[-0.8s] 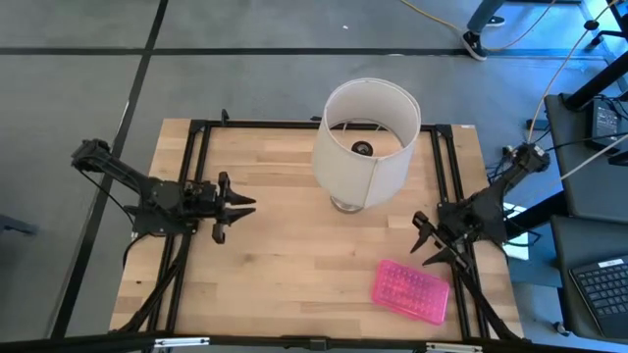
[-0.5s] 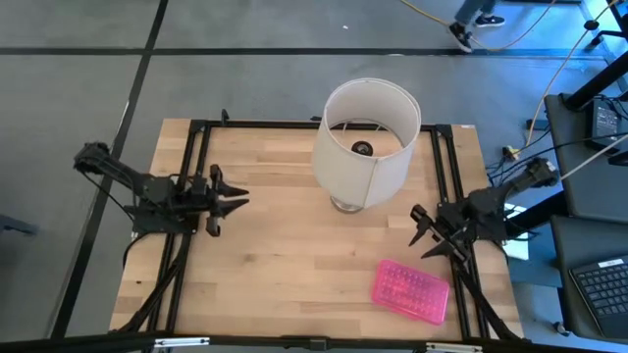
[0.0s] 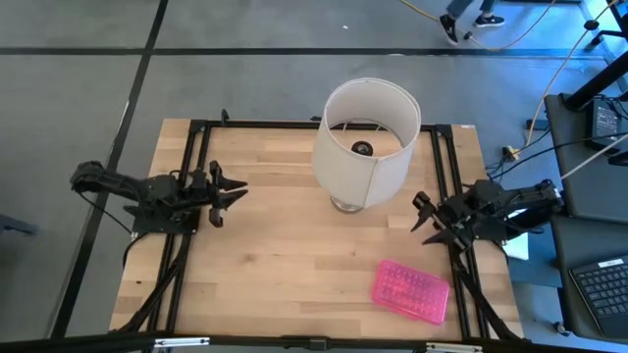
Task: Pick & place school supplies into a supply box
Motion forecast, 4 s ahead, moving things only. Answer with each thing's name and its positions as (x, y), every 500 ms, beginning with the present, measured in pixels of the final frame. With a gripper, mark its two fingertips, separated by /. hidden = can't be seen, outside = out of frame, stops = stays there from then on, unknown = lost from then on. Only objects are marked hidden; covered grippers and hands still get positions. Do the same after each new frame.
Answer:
robot's right gripper: (422, 243)/(412, 231) (414, 235)/(406, 223) (414, 236)/(406, 224) (397, 218)/(394, 206) stops

